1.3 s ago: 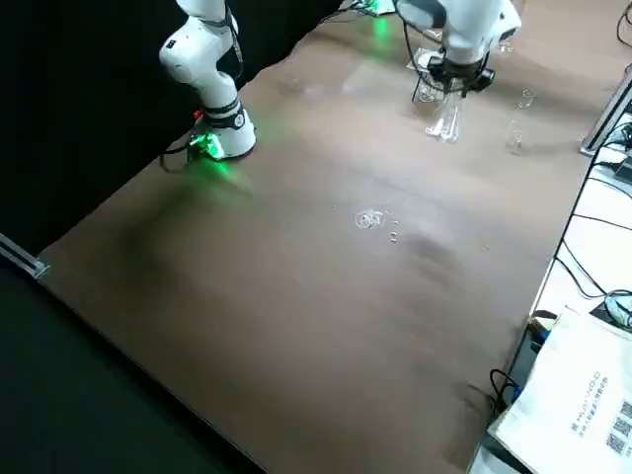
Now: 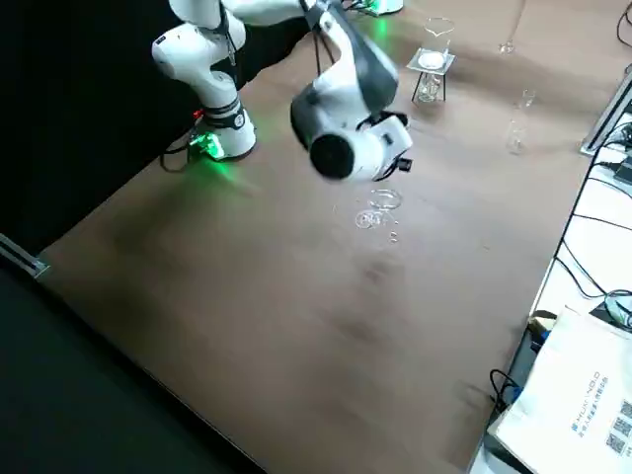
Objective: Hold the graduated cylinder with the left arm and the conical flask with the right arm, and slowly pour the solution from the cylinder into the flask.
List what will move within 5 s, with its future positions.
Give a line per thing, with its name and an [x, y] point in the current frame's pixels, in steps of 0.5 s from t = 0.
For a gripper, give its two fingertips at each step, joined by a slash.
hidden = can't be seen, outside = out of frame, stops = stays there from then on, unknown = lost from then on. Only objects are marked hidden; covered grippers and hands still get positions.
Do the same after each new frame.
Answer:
clear glass conical flask: [385, 186] [370, 194] [355, 203] [349, 206] stops
black robot gripper: [375, 166]/[392, 172] [361, 178]/[378, 186] [347, 191]/[365, 200] [340, 200]/[357, 212] [338, 207]/[354, 222] [344, 192]/[362, 212] [361, 164]/[381, 187] [380, 164]/[396, 178] [399, 164]/[410, 168] [404, 146]/[412, 145] [392, 107]/[399, 107]

